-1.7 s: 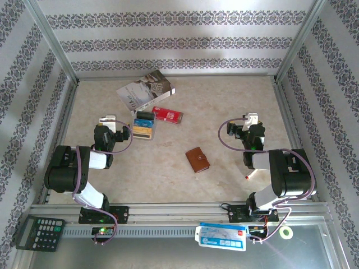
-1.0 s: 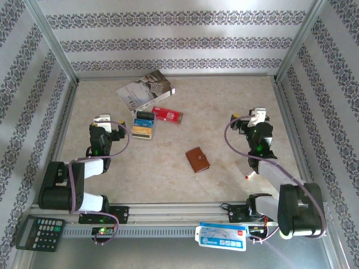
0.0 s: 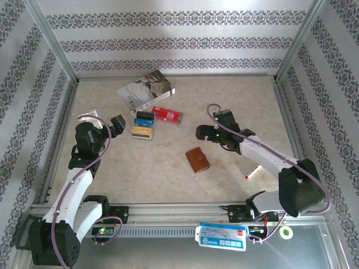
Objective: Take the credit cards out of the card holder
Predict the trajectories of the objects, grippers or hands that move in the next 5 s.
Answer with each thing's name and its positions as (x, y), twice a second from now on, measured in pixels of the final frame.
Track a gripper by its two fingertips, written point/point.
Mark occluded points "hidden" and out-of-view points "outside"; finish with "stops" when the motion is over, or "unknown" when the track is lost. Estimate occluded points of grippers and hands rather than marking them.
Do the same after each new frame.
brown leather card holder: (197, 160) (197, 160) (194, 152) (189, 146) (186, 143) (183, 141) (182, 140) (182, 140) (182, 139) (183, 138) (183, 137)
robot's left gripper: (102, 120)/(120, 116) (108, 121)/(125, 118) (108, 122)/(125, 118) (113, 122)/(129, 118) (144, 121)/(159, 119) (166, 138)/(176, 134) (172, 143)/(178, 140) (174, 142)/(180, 139) (174, 141)/(179, 139) (177, 139)/(179, 138) (178, 136)/(178, 136)
robot's right gripper: (200, 132)/(217, 135) (188, 155)/(202, 148) (190, 155)/(200, 150) (177, 138)/(189, 136) (190, 127)/(203, 130) (190, 136)/(198, 139) (189, 140)/(194, 142) (189, 140)/(193, 141) (189, 139)/(193, 141) (190, 138)/(193, 140) (189, 134)/(196, 136)

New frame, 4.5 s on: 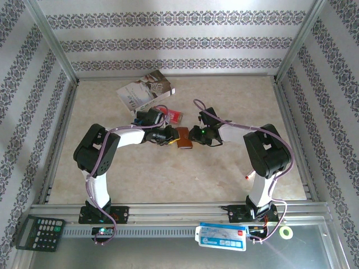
brown leather card holder: (183, 138) (183, 137) (183, 138) (183, 139) (182, 140) (182, 141) (181, 140) (181, 140) (180, 140) (178, 139) (175, 139)
robot's left gripper: (177, 139)/(179, 138) (178, 136)/(178, 136) (177, 138)/(177, 138) (177, 139)/(177, 139) (176, 140)/(176, 140) (176, 140)/(176, 140) (176, 140)/(176, 140) (175, 140)/(175, 140) (175, 140)/(175, 140) (162, 132)/(172, 128) (149, 131)/(161, 126)
robot's right gripper: (190, 138)/(193, 140) (189, 134)/(196, 136) (182, 135)/(190, 137) (182, 137)/(189, 139) (185, 137)/(190, 138) (183, 138)/(188, 139) (184, 139)/(186, 139) (194, 141)/(197, 142) (192, 141)/(195, 141) (191, 134)/(191, 134) (181, 129)/(181, 129)

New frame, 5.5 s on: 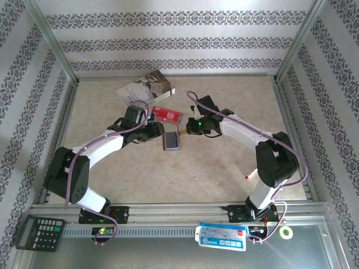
brown leather card holder: (172, 139) (176, 138) (178, 139) (178, 143) (177, 146) stops
black credit card: (171, 140) (172, 140) (173, 139) (172, 144) (172, 148) (173, 147) (172, 148) (171, 148) (172, 148) stops
robot's left gripper: (156, 134)/(164, 131) (178, 134)/(180, 134) (176, 138)/(176, 138) (175, 146)/(176, 145) (183, 138)/(185, 137) (186, 142)/(186, 142) (185, 142)/(185, 142) (164, 140)/(167, 139) (164, 145)/(166, 144) (166, 145)/(168, 144) (167, 144)/(168, 144)
robot's right gripper: (188, 130)/(189, 130) (198, 135)/(198, 135) (200, 139)/(201, 139) (200, 142)/(201, 142) (198, 139)/(200, 139) (200, 134)/(205, 135) (193, 136)/(196, 137) (182, 136)/(185, 137) (176, 141)/(180, 142) (179, 145)/(182, 146) (179, 143)/(181, 144)

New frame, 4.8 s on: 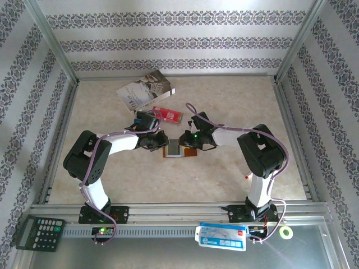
black credit card: (173, 147) (174, 147) (174, 147) (175, 147) (176, 147) (176, 147) (176, 147) (183, 141) (177, 126) (174, 119) (168, 118)
robot's left gripper: (167, 144)/(168, 143) (167, 144)/(168, 144) (167, 144)/(168, 144) (166, 144)/(168, 143) (168, 143)/(171, 142) (171, 146)/(173, 145) (170, 145)/(173, 144) (167, 141)/(174, 139) (163, 126)/(172, 119) (171, 122)/(175, 119) (173, 117)/(173, 117)
robot's right gripper: (180, 144)/(182, 145) (178, 143)/(180, 144) (179, 144)/(181, 145) (180, 145)/(181, 145) (181, 144)/(183, 145) (180, 145)/(183, 146) (182, 145)/(182, 145) (187, 138)/(187, 138) (182, 124)/(182, 124) (180, 117)/(180, 117) (182, 115)/(182, 116)

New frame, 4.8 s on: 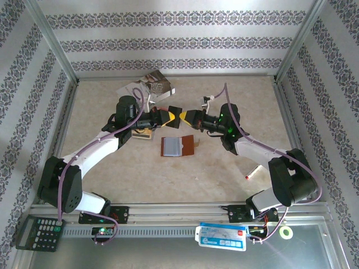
black credit card: (174, 117) (159, 118) (147, 116) (142, 113) (143, 112) (144, 112) (145, 114) stops
robot's left gripper: (174, 117)/(174, 117) (159, 118)/(159, 118) (151, 109)/(151, 109) (149, 110)/(149, 110) (143, 113)/(143, 113) (144, 109)/(144, 109) (145, 114)/(145, 114) (145, 112)/(145, 112) (146, 110)/(145, 114) (140, 91)/(146, 103) (111, 91)/(132, 94)
robot's right gripper: (181, 115)/(181, 115) (189, 117)/(194, 122) (195, 125)/(206, 130) (195, 124)/(209, 130) (194, 122)/(208, 129) (189, 120)/(203, 128) (186, 118)/(200, 126) (184, 119)/(197, 127) (183, 119)/(196, 128) (178, 125)/(193, 131) (169, 135)/(186, 137)

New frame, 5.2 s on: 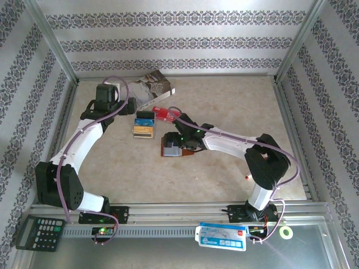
robot's left gripper: (111, 103)/(132, 102) (121, 120)/(139, 117) (124, 123)/(141, 120) (126, 124)/(143, 121) (138, 129)/(149, 125) (161, 144)/(165, 143) (169, 147)/(170, 147) stops
robot's right gripper: (167, 142)/(184, 144) (168, 146)/(183, 147) (170, 148)/(184, 149) (172, 148)/(184, 149) (177, 148)/(183, 149) (176, 148)/(183, 149) (176, 148)/(182, 149) (182, 147)/(189, 148) (187, 137)/(196, 139) (177, 143)/(185, 144) (179, 143)/(184, 144)

